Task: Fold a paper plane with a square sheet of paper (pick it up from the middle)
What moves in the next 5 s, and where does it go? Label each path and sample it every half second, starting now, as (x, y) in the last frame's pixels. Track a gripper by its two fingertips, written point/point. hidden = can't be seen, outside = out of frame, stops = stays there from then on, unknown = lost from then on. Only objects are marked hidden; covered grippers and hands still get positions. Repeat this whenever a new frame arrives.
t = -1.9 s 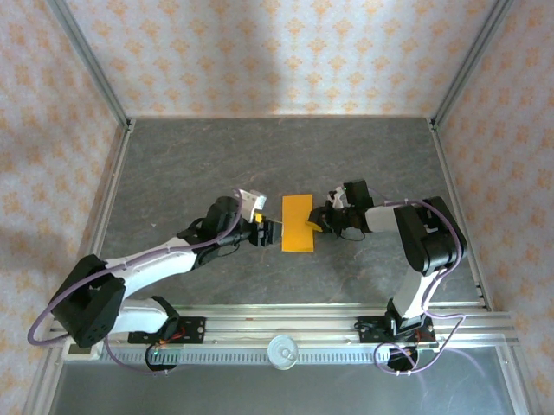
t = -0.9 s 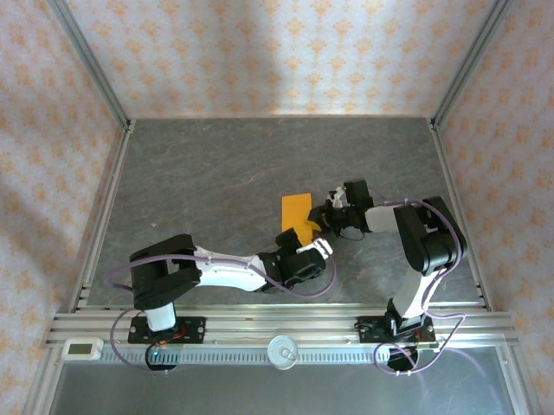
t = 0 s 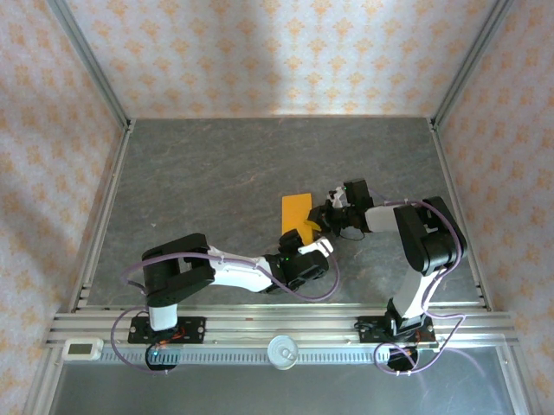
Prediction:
robot's left gripper: (296, 233)/(305, 247) (301, 238)/(302, 239) (303, 229)/(303, 230) (302, 233)/(302, 234) (302, 231)/(302, 232) (302, 230)/(304, 232) (302, 228)/(308, 232) (302, 228)/(305, 230) (302, 228)/(304, 230) (304, 224)/(304, 224) (311, 220)/(311, 220)
robot's right gripper: (305, 221)/(306, 222) (304, 220)/(307, 223) (329, 208)/(335, 215) (326, 223)/(330, 227) (310, 231)/(310, 231) (306, 233)/(306, 234) (307, 235)/(307, 235) (307, 235)/(307, 235) (307, 235)/(307, 235) (312, 232)/(313, 232) (316, 224)/(316, 224)

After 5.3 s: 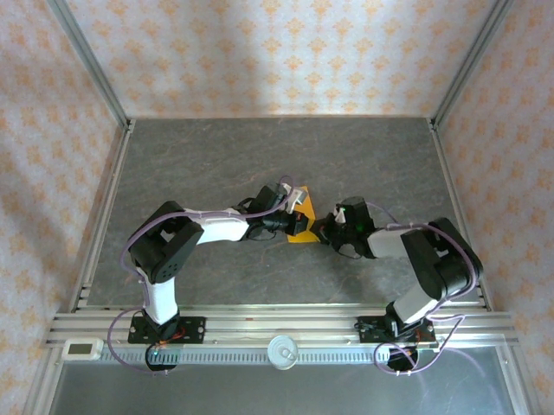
robot's left gripper: (308, 223)/(308, 223) (303, 224)/(307, 225) (299, 227)/(305, 230) (301, 227)/(304, 229) (309, 227)/(309, 227) (312, 224)/(312, 224) (311, 224)/(311, 224) (300, 221)/(300, 221) (295, 222)/(295, 222) stops

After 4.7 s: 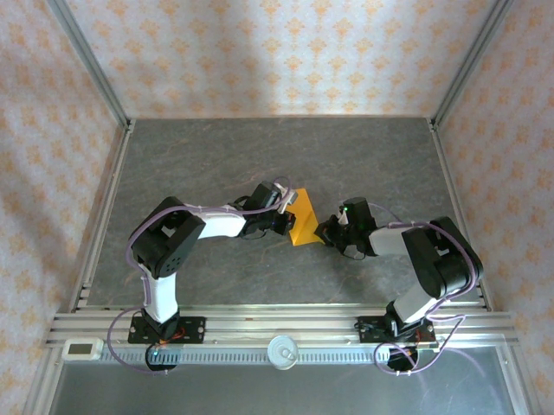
robot's right gripper: (315, 234)/(315, 234) (315, 234)/(315, 234) (315, 234)/(315, 234) (315, 234)/(315, 234) (315, 234)/(315, 234) (315, 234)/(315, 234) (314, 232)/(314, 232) (302, 214)/(302, 215) (304, 224)/(305, 224) (305, 215)/(305, 215) (310, 217)/(310, 217)

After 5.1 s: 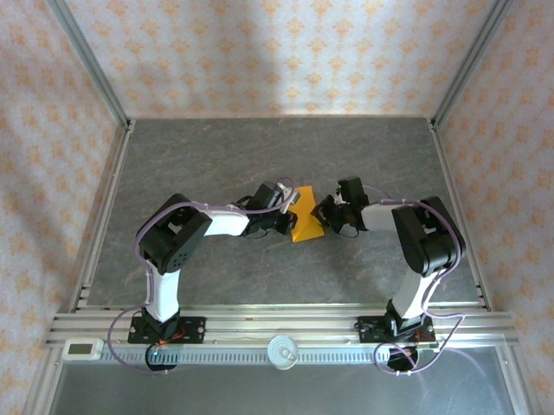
robot's left gripper: (295, 221)/(295, 221) (295, 221)/(295, 221) (295, 221)/(295, 221) (295, 221)/(295, 221) (292, 219)/(297, 221) (297, 207)/(300, 208) (305, 227)/(305, 227) (304, 233)/(304, 233) (300, 238)/(300, 238) (294, 245)/(294, 245) (298, 236)/(298, 236)
robot's right gripper: (311, 215)/(311, 216) (313, 213)/(313, 213) (315, 204)/(315, 205) (306, 216)/(306, 216) (307, 220)/(307, 220) stops

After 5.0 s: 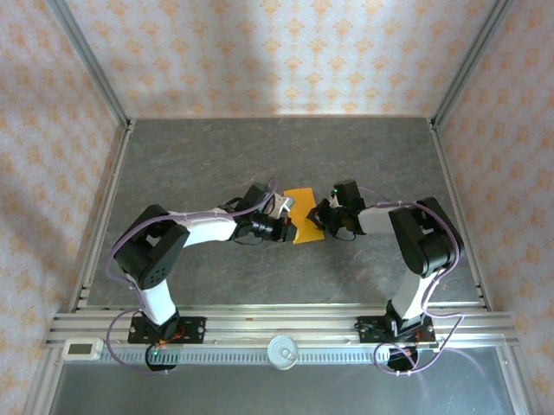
robot's left gripper: (297, 236)/(298, 236) (299, 239)/(299, 239) (293, 245)/(293, 245) (307, 227)/(307, 227) (300, 236)/(300, 236) stops
robot's right gripper: (308, 220)/(308, 220) (308, 220)/(308, 220) (308, 220)/(308, 220) (308, 220)/(308, 220) (308, 222)/(308, 222) (304, 222)/(304, 222) (308, 225)/(308, 225) (313, 221)/(314, 222) (322, 208)/(322, 208) (315, 219)/(315, 219) (321, 208)/(321, 208)

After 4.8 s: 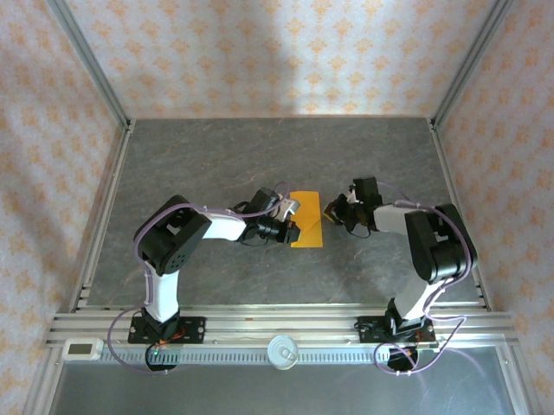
robot's left gripper: (299, 237)/(300, 237) (300, 236)/(300, 236) (302, 233)/(302, 233) (307, 237)/(307, 237) (296, 248)/(296, 248) (303, 236)/(303, 236) (298, 239)/(298, 239) stops
robot's right gripper: (324, 213)/(325, 213) (308, 220)/(308, 220) (309, 222)/(309, 222) (310, 222)/(310, 222) (310, 222)/(310, 222) (310, 222)/(310, 222) (311, 222)/(311, 222) (302, 231)/(302, 231) (311, 226)/(311, 226) (310, 221)/(310, 221) (317, 220)/(317, 220)

